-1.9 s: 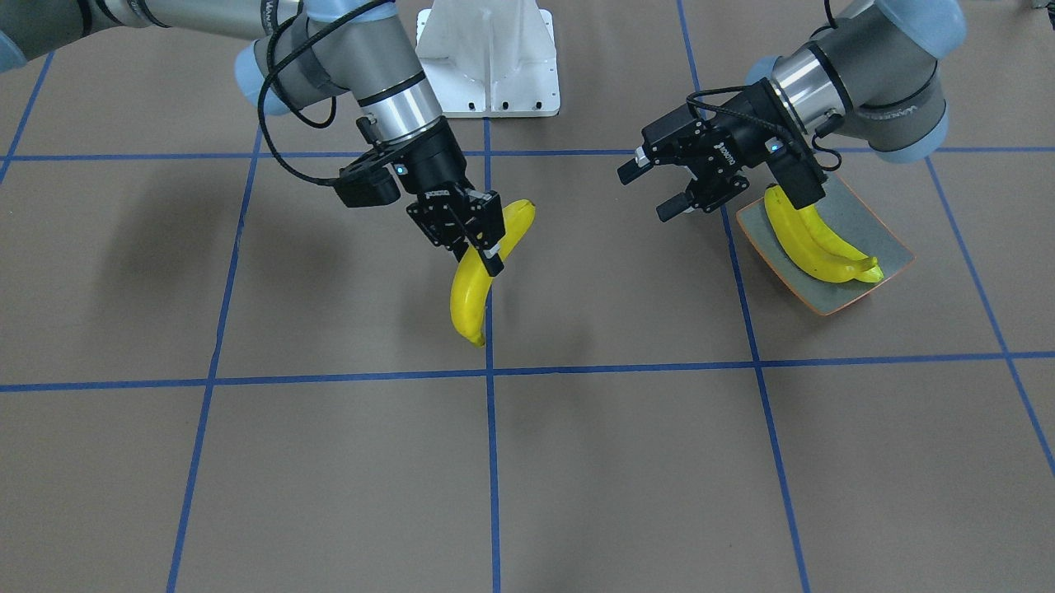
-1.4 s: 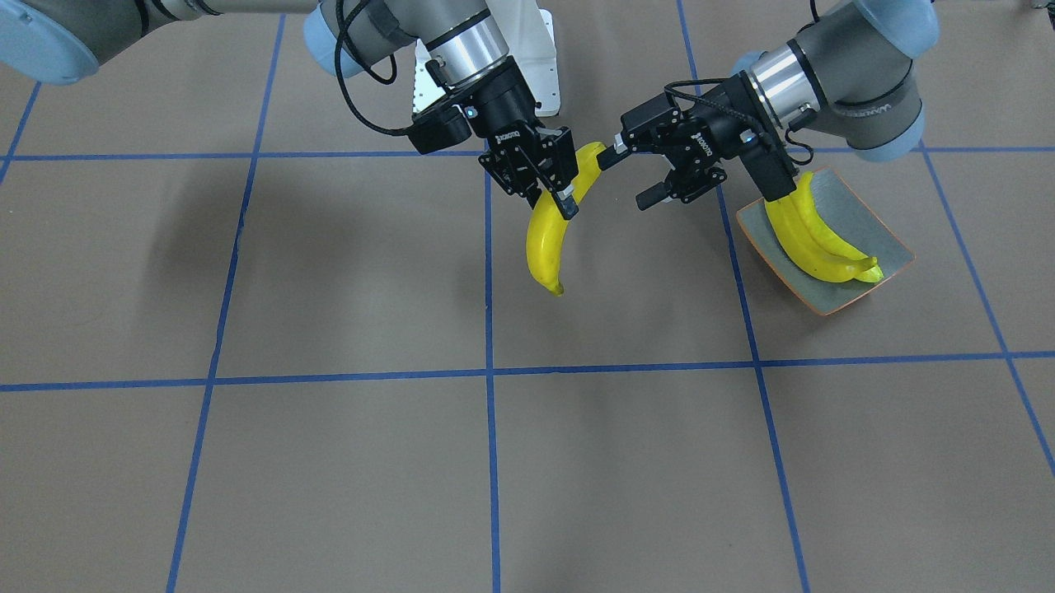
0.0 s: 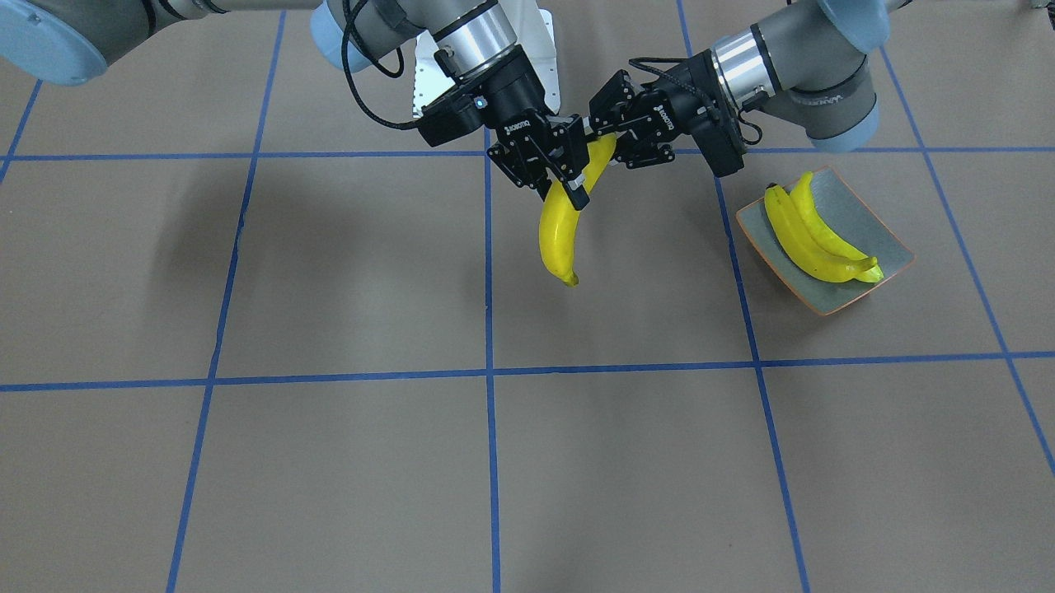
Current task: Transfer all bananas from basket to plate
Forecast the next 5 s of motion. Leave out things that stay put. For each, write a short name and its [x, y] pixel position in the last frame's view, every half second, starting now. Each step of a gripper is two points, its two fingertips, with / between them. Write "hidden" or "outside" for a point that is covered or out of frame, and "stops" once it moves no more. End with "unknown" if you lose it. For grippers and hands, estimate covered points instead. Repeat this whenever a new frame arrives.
yellow banana: [565, 209] [564, 201] [601, 197] [650, 191] [771, 194] [841, 201] [844, 211] [835, 220] stops
robot's left gripper: [585, 162]/[570, 143] [589, 165]/[574, 146] [607, 165]/[593, 148] [696, 155]/[683, 139] [812, 162]/[798, 148] [855, 165]/[838, 152] [850, 182]/[833, 171] [845, 188]/[826, 175] [858, 192]/[821, 168] [849, 198]/[807, 167] [843, 203]/[801, 171]
robot's right gripper: [585, 208]/[558, 213] [587, 182]/[533, 198] [519, 167]/[466, 189] [382, 254]/[325, 257] [218, 304]/[150, 297] [67, 310]/outside outside outside outside outside outside

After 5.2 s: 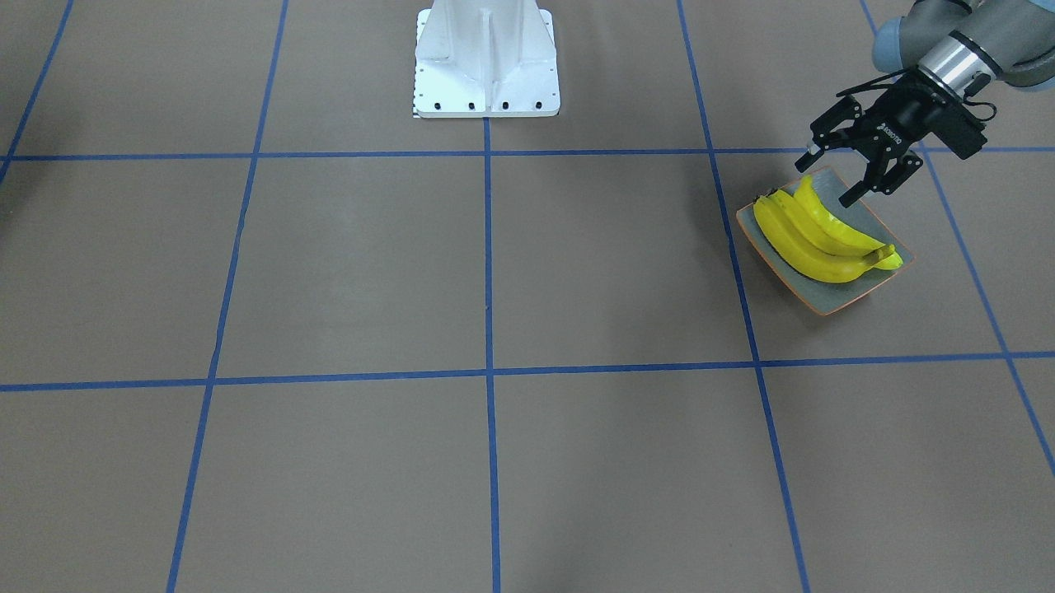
yellow banana: hidden hidden hidden hidden hidden hidden hidden hidden [31, 292] [228, 270] [415, 236]
robot's left gripper: [841, 204]/[800, 172] [837, 207]/[795, 173] [835, 208]/[793, 175] [836, 209]/[794, 175] [837, 208]/[795, 175] [837, 209]/[795, 175] [833, 209]/[792, 175] [816, 218]/[775, 183] [776, 225]/[737, 184] [653, 198]/[619, 142] [594, 178]/[562, 118]
robot's right gripper: outside outside outside outside outside outside outside outside outside [258, 317]/[235, 319] [439, 236]/[417, 242]

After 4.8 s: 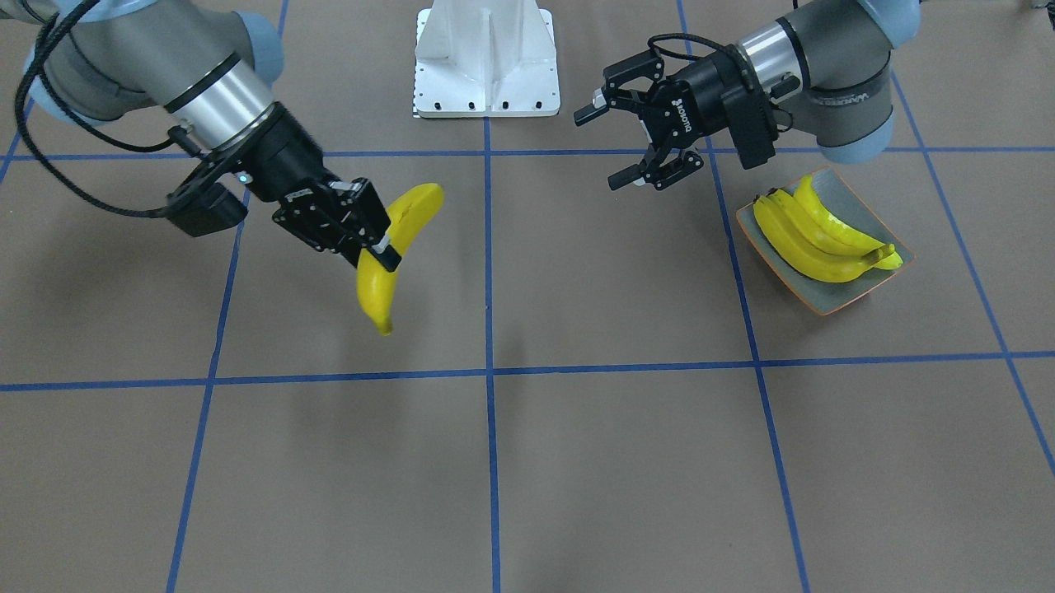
yellow banana: [389, 252] [456, 209] [522, 167] [545, 165] [604, 190] [682, 221] [728, 230] [775, 238] [810, 244] [815, 248] [803, 257]
robot's left gripper: [610, 184]/[577, 125] [577, 168]/[546, 107] [564, 159]/[535, 98] [547, 146]/[526, 103] [551, 147]/[538, 124] [660, 192]/[646, 175] [777, 214]/[762, 202] [791, 224]/[774, 217] [793, 218]/[774, 214] [810, 217]/[781, 211] [829, 218]/[780, 206]
robot's right gripper: [390, 271]/[368, 274] [495, 196]/[474, 206] [541, 162]/[521, 175] [545, 162]/[525, 175] [526, 175]/[479, 204] [397, 276]/[342, 282] [232, 324]/[169, 323] [50, 310]/outside outside outside outside

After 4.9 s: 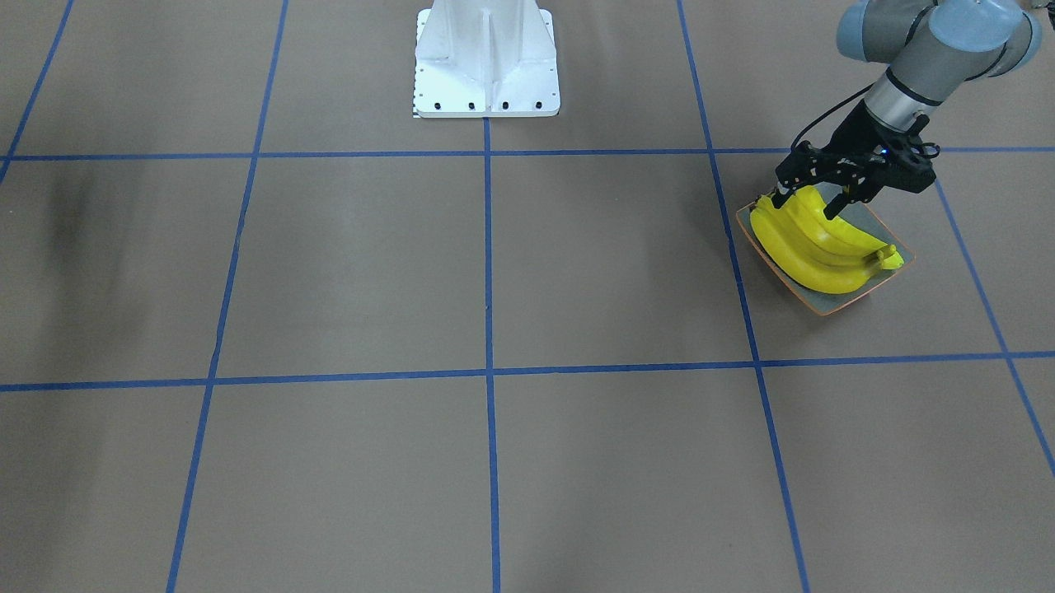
robot's left gripper: [827, 218]/[779, 207] [903, 221]/[847, 203] outside/[1003, 189] outside outside outside outside stops

